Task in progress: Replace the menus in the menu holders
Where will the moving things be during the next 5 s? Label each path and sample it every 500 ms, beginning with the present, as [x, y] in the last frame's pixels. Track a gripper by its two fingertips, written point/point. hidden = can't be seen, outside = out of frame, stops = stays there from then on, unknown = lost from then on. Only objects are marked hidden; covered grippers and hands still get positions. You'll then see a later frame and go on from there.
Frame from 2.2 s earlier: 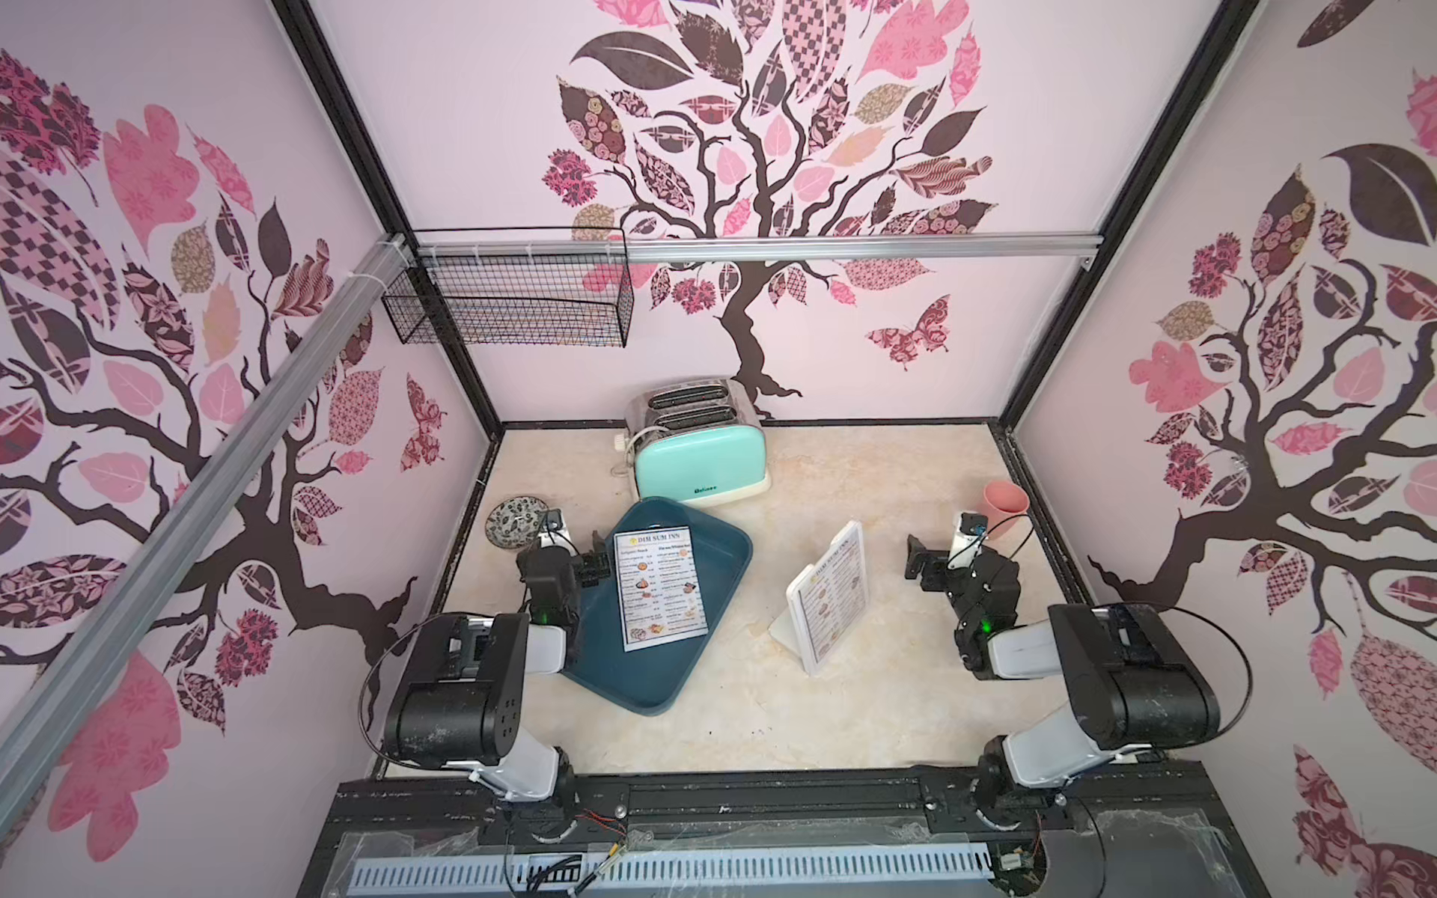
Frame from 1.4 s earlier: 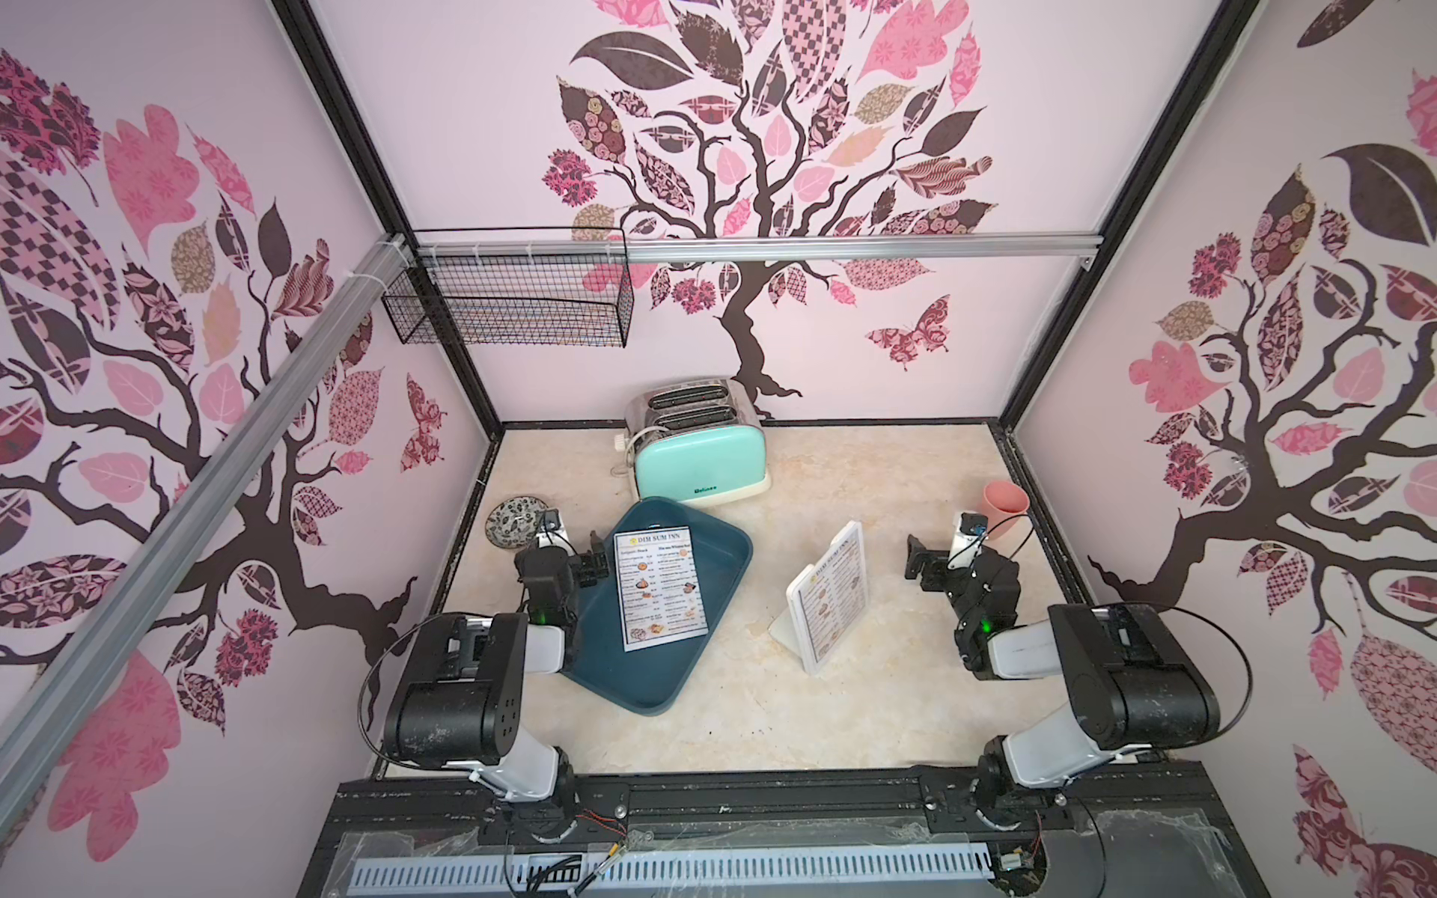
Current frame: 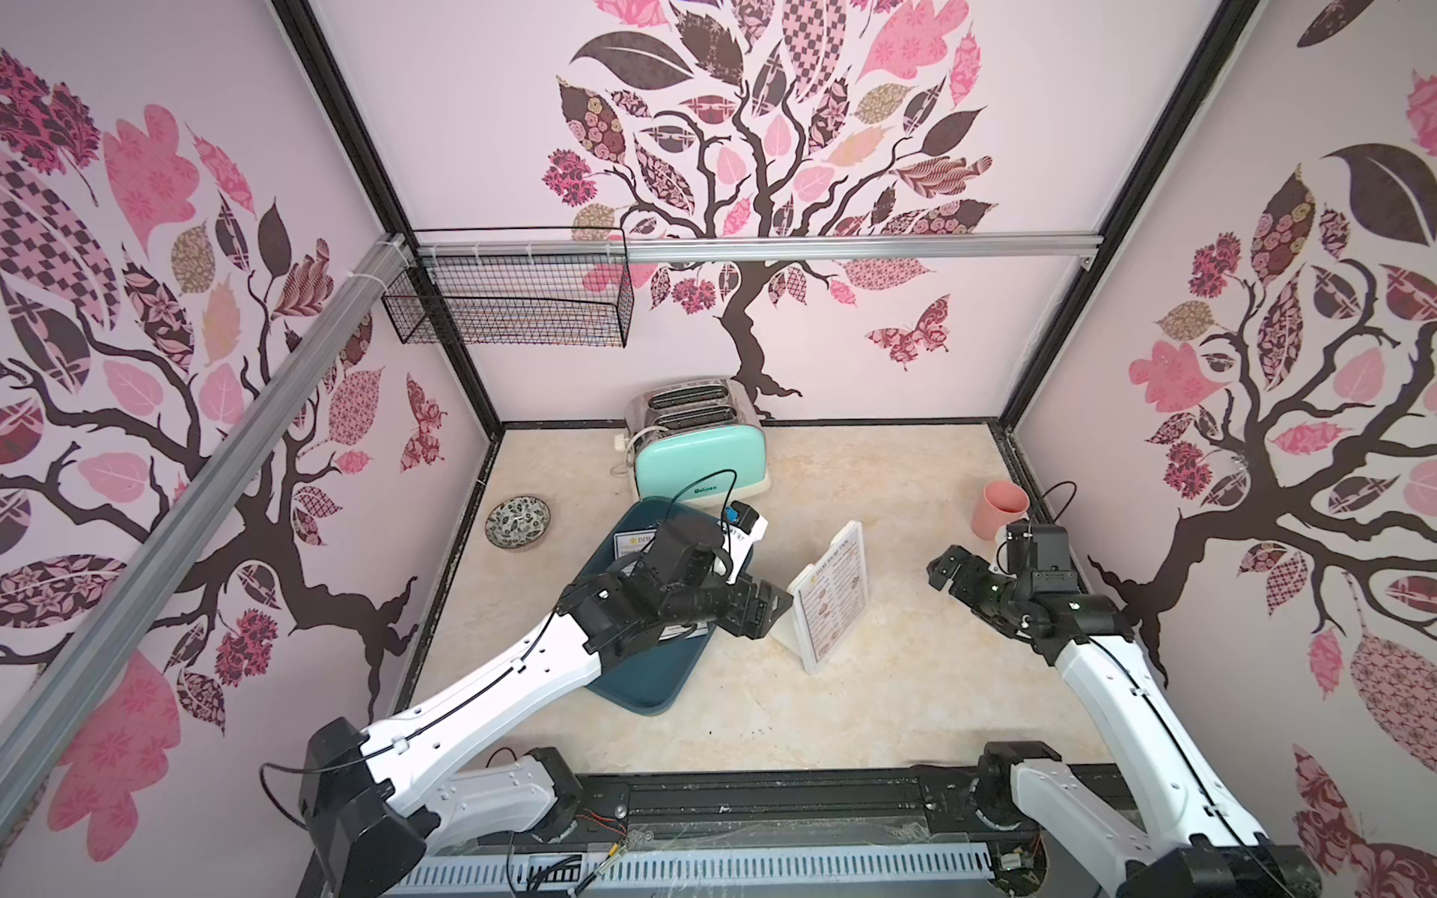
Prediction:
robot's left gripper: [752, 581]/[791, 601] [782, 593]/[803, 607] [759, 574]/[783, 597] [795, 508]/[827, 523] [799, 527]/[830, 540] [808, 530]/[833, 538] [810, 540]/[830, 545] [820, 544]/[834, 548] [826, 534]/[840, 537] [796, 517]/[827, 523] [812, 540]/[822, 543]
robot's right gripper: [931, 564]/[977, 596] [925, 573]/[971, 605] [920, 573]/[965, 604] [896, 604]/[943, 635] [862, 577]/[904, 608] [860, 554]/[902, 583] [875, 574]/[920, 605] stops

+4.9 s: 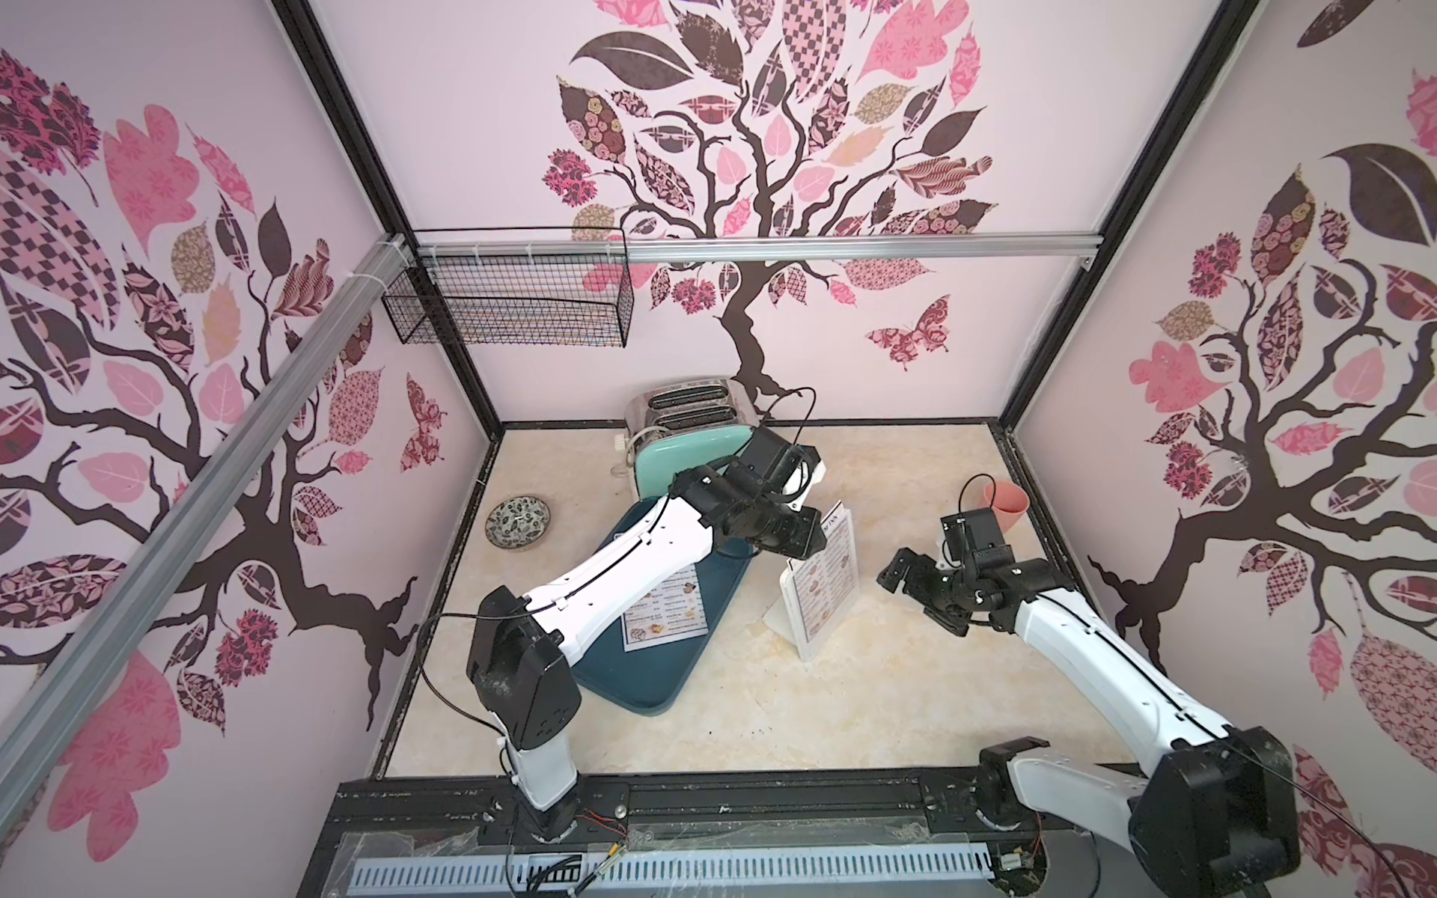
printed paper menu: [822, 575] [824, 575] [823, 553] [822, 508] [855, 477] [931, 573] [945, 650] [947, 656] [956, 666] [956, 680] [956, 680]
robot's left gripper: [810, 540]/[823, 543] [815, 540]/[815, 541] [810, 523]/[811, 523] [809, 489]/[810, 490] [832, 451]/[833, 452] [925, 587]/[925, 588] [938, 611]/[938, 612] [932, 608]/[933, 608] [944, 599]/[948, 613] [941, 547]/[954, 584] [721, 481]/[760, 492]
robot's right gripper: [878, 575]/[923, 605] [878, 579]/[923, 609] [879, 578]/[924, 608] [891, 560]/[939, 587] [952, 504]/[1013, 529] [1163, 446]/[1262, 479] [1091, 440]/[1185, 462] [1043, 443]/[1130, 456] [1032, 459]/[1117, 469] [1057, 454]/[1148, 467] [961, 478]/[1026, 497]

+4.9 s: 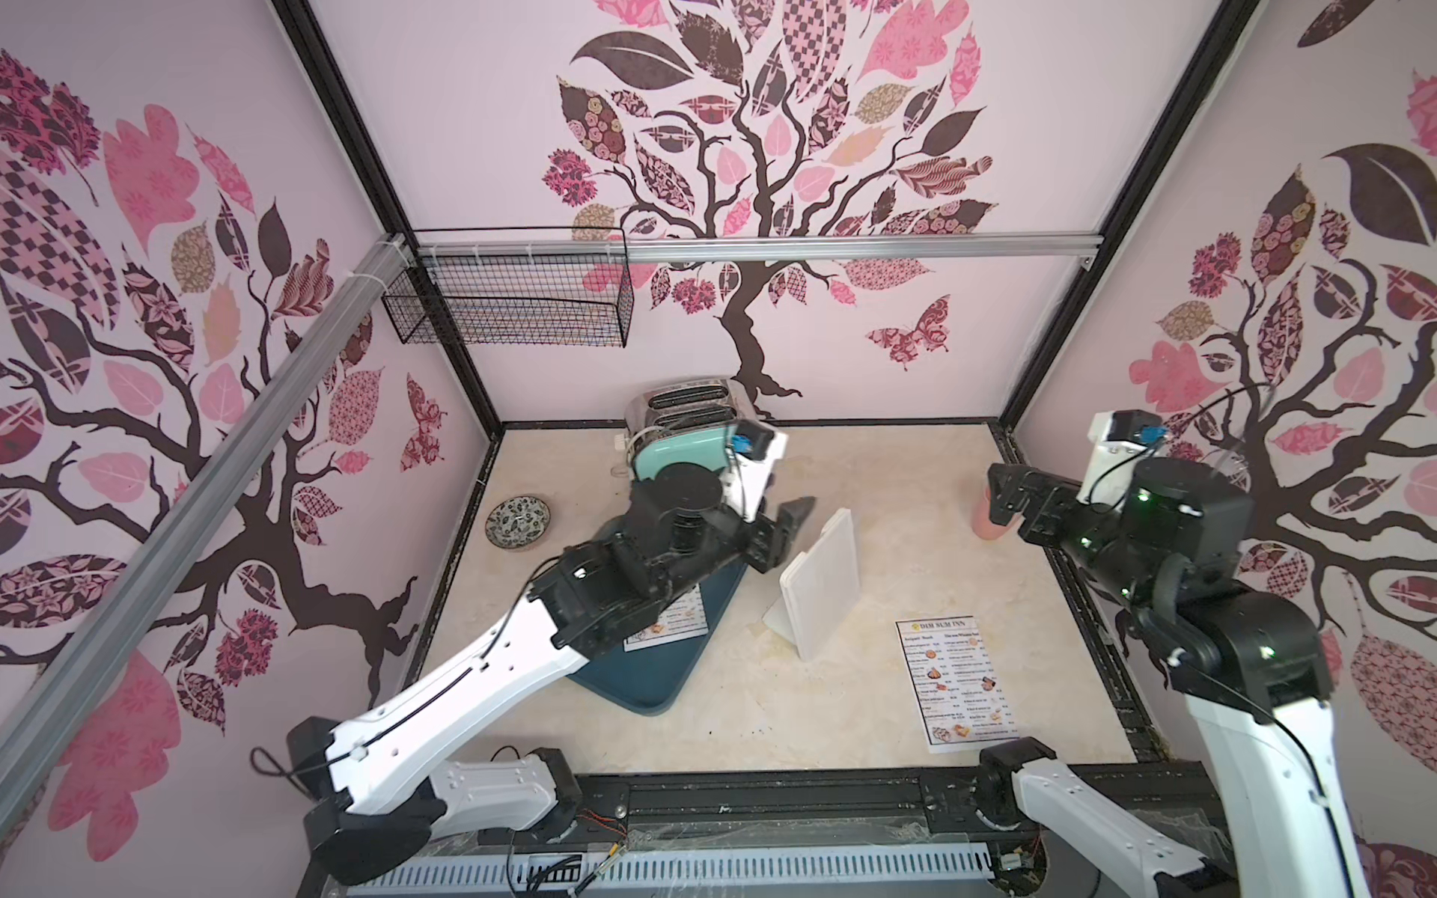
robot's left gripper: [782, 481]/[820, 505] [607, 568]/[639, 556] [612, 574]/[640, 565] [610, 573]/[637, 566] [630, 565]/[641, 561] [605, 520]/[627, 514] [535, 554]/[567, 536] [501, 590]/[526, 565] [516, 615]/[535, 591] [544, 628]/[562, 607] [560, 632]/[578, 613]
robot's right gripper: [992, 468]/[1064, 485] [917, 477]/[973, 497] [912, 476]/[969, 488] [915, 481]/[974, 490] [915, 481]/[974, 489] [901, 472]/[956, 481] [715, 535]/[772, 519] [638, 568]/[688, 561] [650, 577]/[700, 575] [671, 574]/[722, 573] [657, 579]/[708, 579]

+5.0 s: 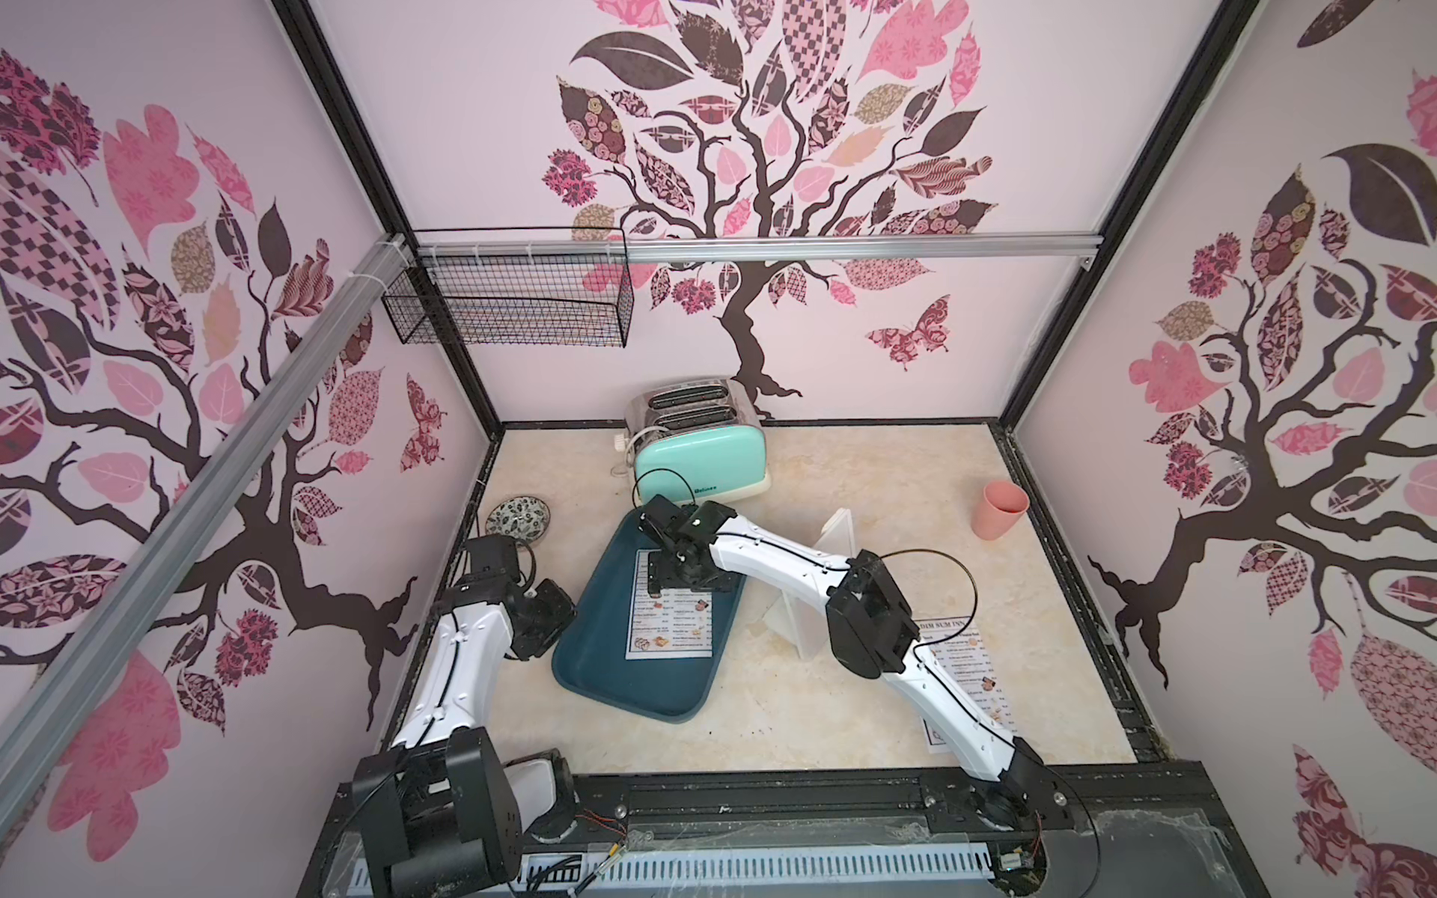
printed paper menu: [671, 602] [651, 623] [639, 635] [622, 644] [605, 650] [593, 653] [585, 640] [586, 549] [698, 463] [754, 432] [770, 422]
robot's left gripper: [560, 632]/[578, 613] [569, 632]/[585, 615] [570, 631]/[586, 614] [571, 629]/[588, 612] [566, 624]/[583, 608] [555, 606]/[566, 597] [556, 601]/[557, 600] [566, 511]/[567, 510] [678, 412]/[679, 411] [721, 381]/[721, 381] [725, 378]/[725, 378]
robot's right gripper: [657, 579]/[707, 579] [623, 584]/[672, 582] [627, 600]/[676, 592] [600, 609]/[648, 604] [581, 618]/[626, 618] [577, 620]/[622, 620] [583, 614]/[629, 614] [667, 489]/[717, 487] [834, 457]/[874, 449] [826, 476]/[843, 442] [816, 467]/[816, 442]

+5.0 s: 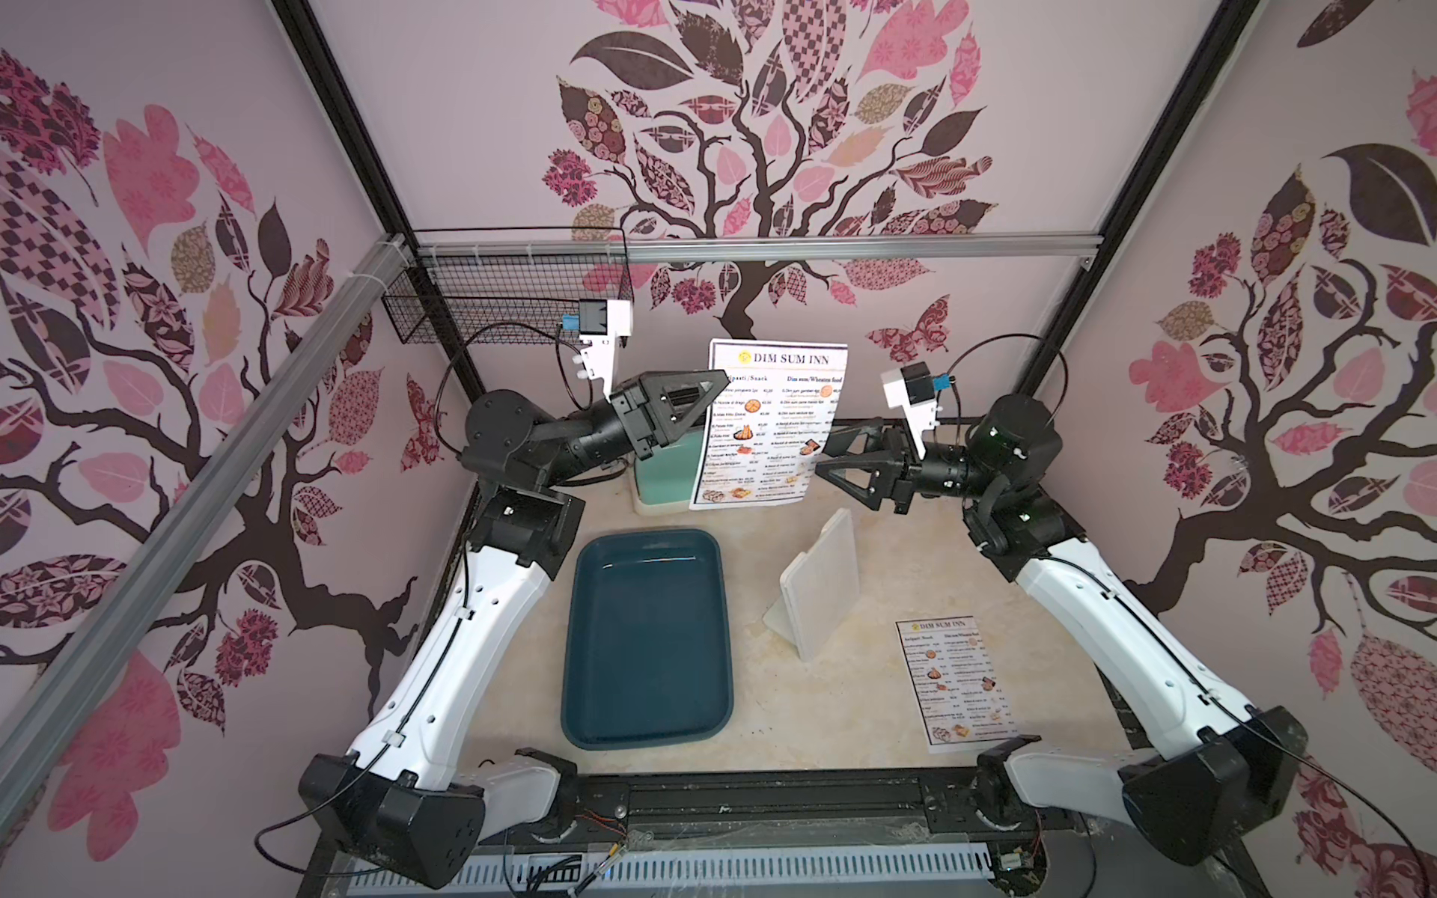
printed paper menu: [770, 422] [772, 427] [786, 411] [788, 458] [784, 503] [777, 503] [772, 506] [763, 511] [752, 518] [743, 523] [748, 548]
robot's left gripper: [725, 378]/[725, 378] [724, 376]/[724, 376] [690, 381]/[713, 395] [696, 402]/[725, 443] [716, 443]/[740, 490] [726, 488]/[736, 510] [728, 504]/[729, 505] [723, 495]/[723, 496] [731, 503]/[732, 503] [730, 525]/[730, 525] [731, 543]/[732, 544]
robot's right gripper: [816, 467]/[816, 442] [816, 451]/[815, 449] [823, 441]/[823, 441] [822, 491]/[822, 491] [836, 517]/[836, 517] [823, 509]/[823, 509] [815, 512]/[815, 512] [830, 501]/[870, 444] [873, 465]/[936, 441] [858, 477]/[914, 450] [853, 481]/[906, 453]

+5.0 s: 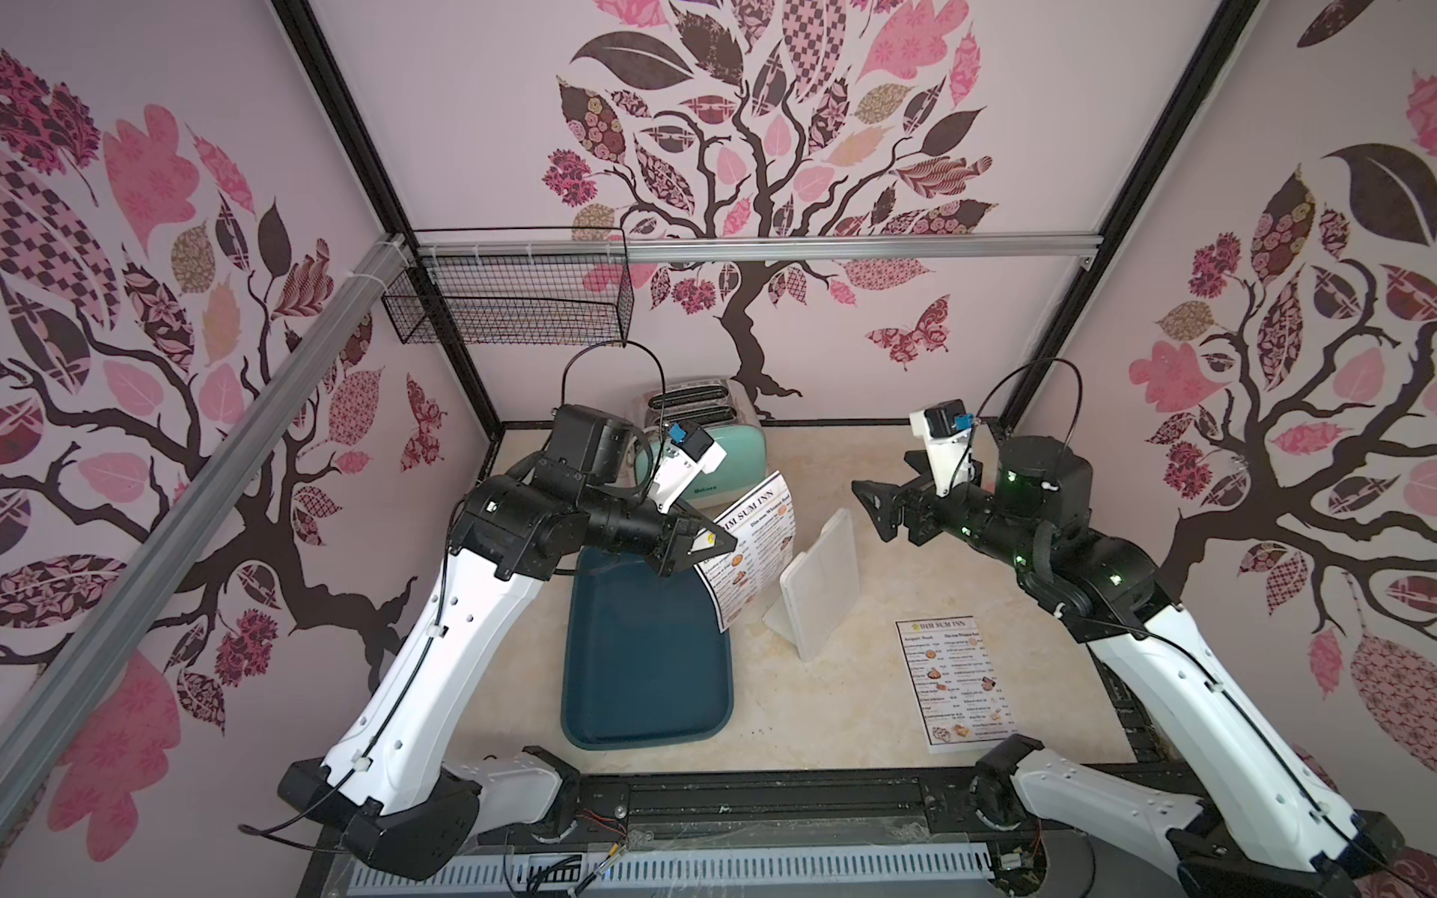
robot's left gripper: [731, 544]/[732, 544] [734, 546]/[734, 547] [729, 551]/[729, 552] [725, 536]/[726, 536] [715, 530]/[716, 530] [705, 524]/[705, 524] [698, 520]/[699, 521] [693, 516]/[694, 517] [691, 515]/[692, 515] [694, 513]/[694, 513] [699, 512]/[704, 516]
robot's right gripper: [853, 481]/[906, 453] [841, 499]/[886, 467] [841, 500]/[884, 468] [842, 499]/[885, 468] [834, 510]/[872, 479] [798, 542]/[816, 510] [780, 548]/[791, 520] [771, 550]/[777, 532] [770, 549]/[772, 537] [768, 539]/[768, 539] [774, 537]/[774, 536]

